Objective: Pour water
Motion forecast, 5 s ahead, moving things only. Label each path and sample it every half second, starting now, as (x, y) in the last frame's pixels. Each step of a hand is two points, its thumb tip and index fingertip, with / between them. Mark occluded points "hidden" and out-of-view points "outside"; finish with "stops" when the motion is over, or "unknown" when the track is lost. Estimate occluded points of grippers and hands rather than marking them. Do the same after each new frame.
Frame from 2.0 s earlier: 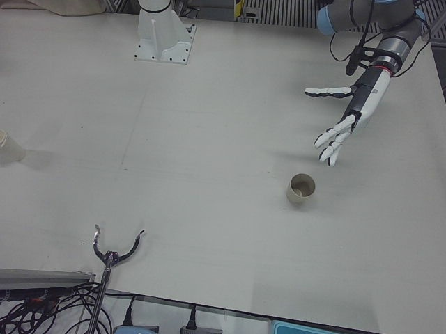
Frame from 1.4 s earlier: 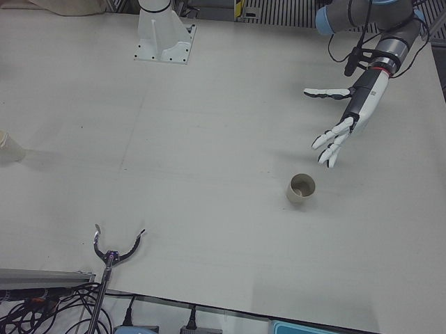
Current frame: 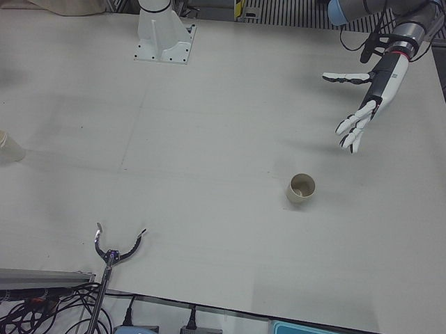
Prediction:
right robot hand: (323, 75)/(336, 134) (324, 78)/(337, 134) (325, 81)/(339, 135) (326, 86)/(340, 139) (327, 91)/(340, 145) (327, 97)/(341, 151) (327, 102)/(340, 156) stops
left robot hand: outside outside outside outside outside (13, 125)/(0, 161) (13, 126)/(0, 162) (14, 127)/(0, 162) (16, 127)/(0, 162) (17, 134)/(5, 158) (14, 137)/(7, 153)

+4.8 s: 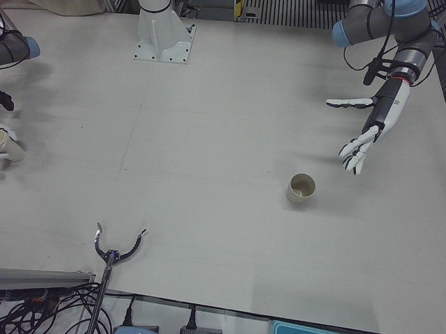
right robot hand: (326, 102)/(339, 155) (326, 101)/(339, 155) (319, 104)/(328, 156) (320, 113)/(328, 165) (328, 129)/(341, 182) (337, 145)/(353, 198) (327, 157)/(340, 211) (317, 162)/(325, 215) (311, 164)/(317, 216) (306, 166)/(309, 217) (302, 167)/(301, 216)
left robot hand: (17, 139)/(9, 155) (6, 133)/(1, 149) outside outside outside outside outside outside outside outside outside

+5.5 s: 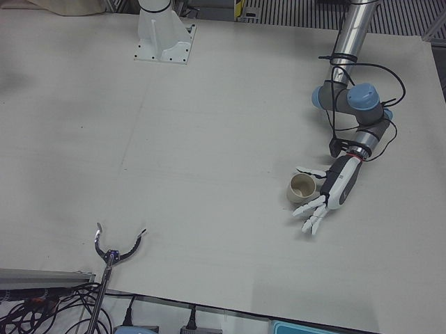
beige cup: (301, 188) (300, 188) (300, 187) (304, 185) (312, 179) (318, 174) (281, 163) (245, 152) (209, 141) (173, 125) (142, 109)
right robot hand: (297, 168)/(293, 214) (293, 171)/(290, 210) (290, 174)/(287, 205) (292, 175)/(289, 199) (300, 174)/(297, 192) (305, 173)/(304, 185) (273, 159)/(267, 172) (242, 146)/(231, 159) (209, 132)/(194, 146) (175, 115)/(159, 130) (144, 100)/(127, 115)

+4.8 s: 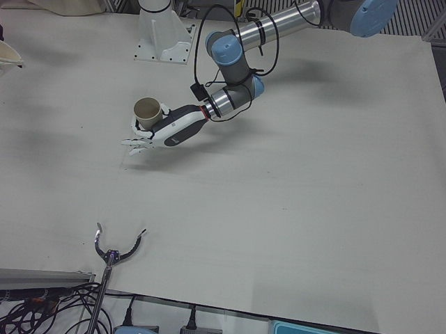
beige cup: (148, 113) (127, 101) (117, 98) (107, 95) (103, 96) (130, 116) (156, 137) (210, 159) (308, 178) (318, 179) (329, 180)
cream-white cup: (3, 57) (7, 60) (18, 64) (29, 68) (38, 71) hidden hidden hidden hidden hidden hidden
right robot hand: (151, 104)/(134, 119) (130, 92)/(113, 106) (120, 89)/(103, 103) (110, 86)/(93, 100) (106, 87)/(89, 101) (132, 106)/(115, 122) (157, 126)/(142, 142) (210, 147)/(195, 165) (303, 166)/(292, 189) (308, 167)/(303, 189) (313, 168)/(315, 189)
left robot hand: (22, 66)/(0, 77) (25, 71)/(3, 80) (34, 75)/(16, 85) (42, 79)/(30, 89) (49, 83)/(40, 93) outside outside outside outside outside outside

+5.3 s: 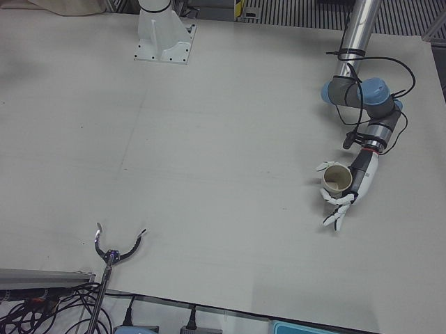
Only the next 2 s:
right robot hand: (316, 169)/(321, 189) (316, 161)/(318, 196) (326, 157)/(335, 204) (340, 155)/(365, 213) (349, 154)/(383, 218)

